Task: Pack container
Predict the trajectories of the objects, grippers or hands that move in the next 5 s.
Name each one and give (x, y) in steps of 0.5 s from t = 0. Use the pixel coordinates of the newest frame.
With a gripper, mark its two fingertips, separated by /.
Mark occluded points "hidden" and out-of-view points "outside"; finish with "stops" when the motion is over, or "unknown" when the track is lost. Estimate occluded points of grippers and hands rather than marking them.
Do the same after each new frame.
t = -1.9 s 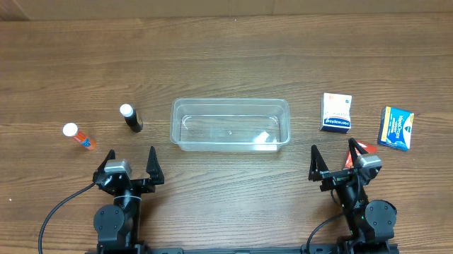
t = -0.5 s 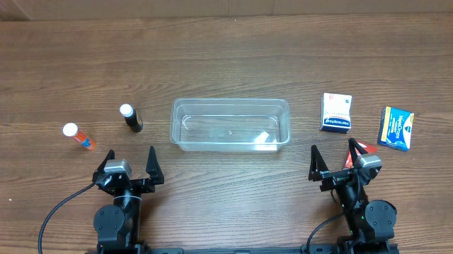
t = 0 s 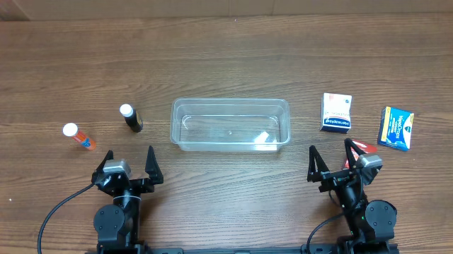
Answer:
dark bottle with white cap: (132, 119) (132, 119) (132, 119) (132, 119) (130, 119) (135, 111) (157, 85) (188, 121) (185, 117) (179, 116) (179, 116)
robot's left gripper: (112, 152)/(151, 148) (95, 133)/(139, 126) (105, 134)/(146, 127) (93, 113)/(132, 102) (110, 119)/(136, 111) (121, 114)/(129, 112) (151, 79)/(160, 78) (185, 115)/(193, 115) (183, 112)/(191, 112) (171, 112)/(202, 112) (131, 73)/(174, 66)
robot's right gripper: (311, 147)/(346, 141) (319, 134)/(356, 135) (313, 124)/(351, 131) (317, 124)/(356, 131) stops

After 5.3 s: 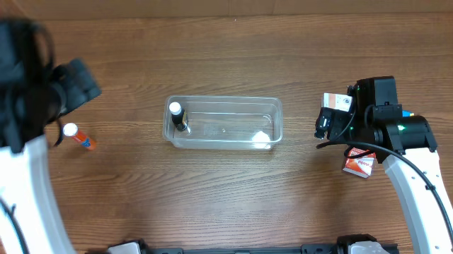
orange tube with white cap: (79, 137) (79, 137) (79, 137) (84, 126) (132, 126) (172, 126) stops
robot's left gripper: (32, 105)/(83, 79) (50, 148)/(82, 120) (71, 142)/(83, 131) (78, 127)/(84, 123) (150, 119)/(158, 118) (170, 128)/(176, 127) (167, 128)/(183, 126) (167, 128)/(181, 127) (139, 87)/(171, 84) (52, 87)/(98, 66) (63, 88)/(106, 67)
robot's right gripper: (317, 125)/(356, 132) (318, 125)/(357, 132) (318, 125)/(356, 133) (318, 125)/(357, 133) (318, 125)/(357, 133) (318, 125)/(357, 133) (318, 125)/(357, 133) (318, 125)/(357, 133) (318, 126)/(357, 134) (343, 84)/(385, 91) (318, 112)/(353, 116)

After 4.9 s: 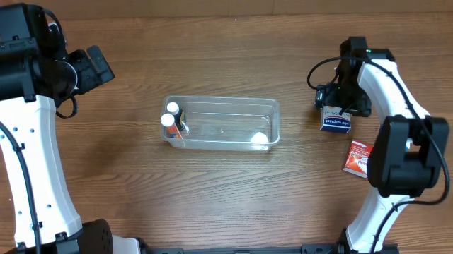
white Hansaplast box: (336, 113) (337, 112) (337, 111) (281, 94) (255, 110) (257, 123) (258, 125) (258, 124) stops
robot's right gripper: (320, 110)/(355, 114) (317, 118)/(349, 122) (323, 119)/(344, 122) (273, 97)/(297, 95) (244, 130)/(266, 128) (247, 131)/(271, 130) (249, 121)/(274, 118) (251, 106)/(273, 104) (254, 113)/(279, 108) (393, 72)/(439, 91) (401, 116)/(440, 135)

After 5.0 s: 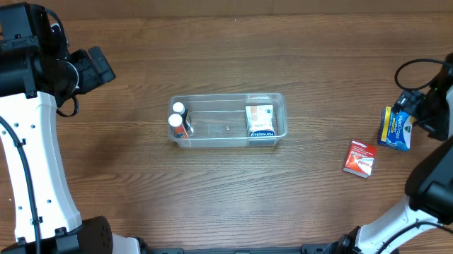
blue and yellow VapoDrops box: (396, 128) (396, 128) (394, 130) (397, 123) (309, 118) (228, 115) (233, 122) (233, 125) (233, 128) stops
robot's right gripper: (403, 115)/(442, 134) (389, 121)/(424, 138) (384, 127)/(411, 140) (388, 120)/(412, 133) (293, 90)/(322, 90) (218, 123)/(243, 122) (217, 126)/(241, 125) (219, 130)/(246, 129) (228, 127)/(261, 124) (363, 87)/(408, 109) (346, 138)/(382, 159)

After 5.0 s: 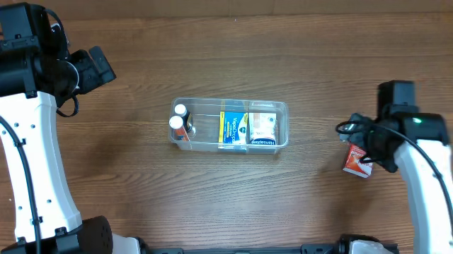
red Panadol box: (360, 159) (360, 159) (360, 159) (360, 159) (315, 130) (259, 114) (257, 118) (253, 122) stops
robot's left gripper: (66, 89)/(108, 69) (66, 89)/(108, 69) (66, 89)/(108, 69) (66, 89)/(108, 69) (66, 89)/(108, 69) (66, 89)/(108, 69) (66, 89)/(108, 69) (66, 89)/(108, 69) (66, 89)/(108, 69) (97, 76)/(142, 70) (92, 89)/(139, 83)
robot's right gripper: (347, 136)/(384, 158) (352, 147)/(386, 167) (343, 158)/(376, 174) (346, 160)/(370, 172) (306, 105)/(329, 107) (246, 129)/(266, 128) (249, 128)/(273, 128) (252, 125)/(274, 125) (270, 104)/(271, 104) (323, 63)/(340, 67) (332, 74)/(374, 86)

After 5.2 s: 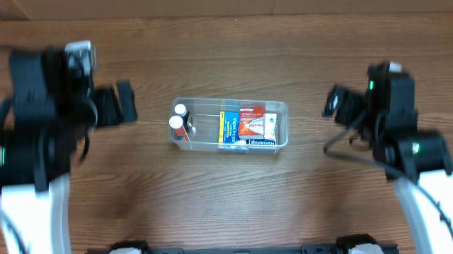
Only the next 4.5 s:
robot's left gripper: (81, 99)/(132, 94) (104, 161)/(148, 157) (109, 165)/(151, 161) (109, 165)/(151, 161) (109, 165)/(151, 161) (109, 165)/(151, 161) (109, 165)/(151, 161) (113, 159)/(153, 156) (110, 146)/(152, 146) (112, 150)/(154, 150)
robot's right gripper: (331, 98)/(373, 110) (332, 143)/(372, 155) (332, 144)/(372, 157) (327, 152)/(367, 152) (317, 145)/(358, 138) (313, 147)/(353, 140) stops

